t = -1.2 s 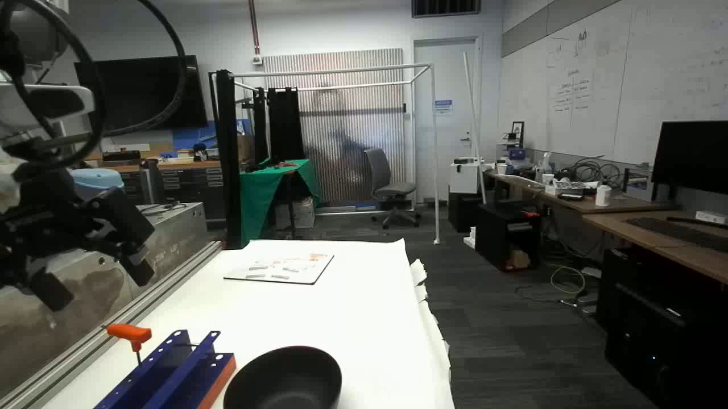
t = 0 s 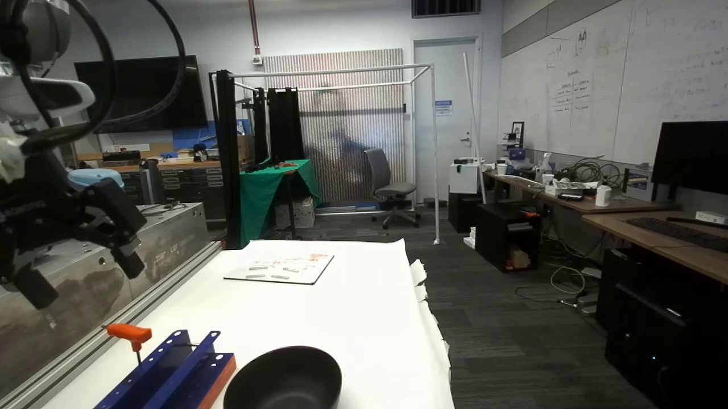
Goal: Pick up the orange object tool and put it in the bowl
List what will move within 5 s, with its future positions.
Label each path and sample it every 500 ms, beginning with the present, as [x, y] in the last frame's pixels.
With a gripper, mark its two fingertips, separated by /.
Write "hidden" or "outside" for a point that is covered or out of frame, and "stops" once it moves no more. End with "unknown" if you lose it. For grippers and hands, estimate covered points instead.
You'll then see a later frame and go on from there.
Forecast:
orange T-handle hex key: [133, 347] [133, 347] [133, 347] [133, 347] [131, 350] [129, 338] [128, 307] [128, 277] [172, 240] [257, 267] [281, 337]
gripper: [135, 272]/[53, 301] [142, 239]/[68, 265] [158, 284]/[89, 312] [176, 318]/[111, 348] [151, 347]/[119, 363] [135, 353]/[121, 360] [137, 335]/[124, 341] [137, 279]/[124, 284] [178, 234]/[166, 239] [270, 263]/[260, 268] [289, 341]/[277, 345]

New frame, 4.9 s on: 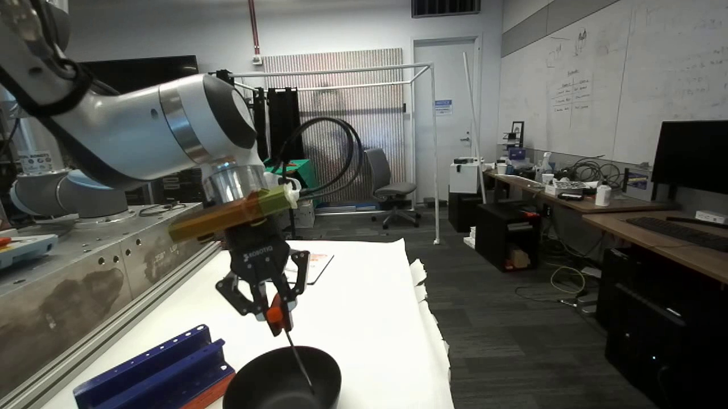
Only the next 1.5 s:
orange T-handle hex key: [283, 331] [269, 369] [271, 360] [274, 360]
gripper: [292, 330]/[280, 334] [276, 381]/[262, 386] [286, 365]/[239, 374] [276, 311]/[215, 319]

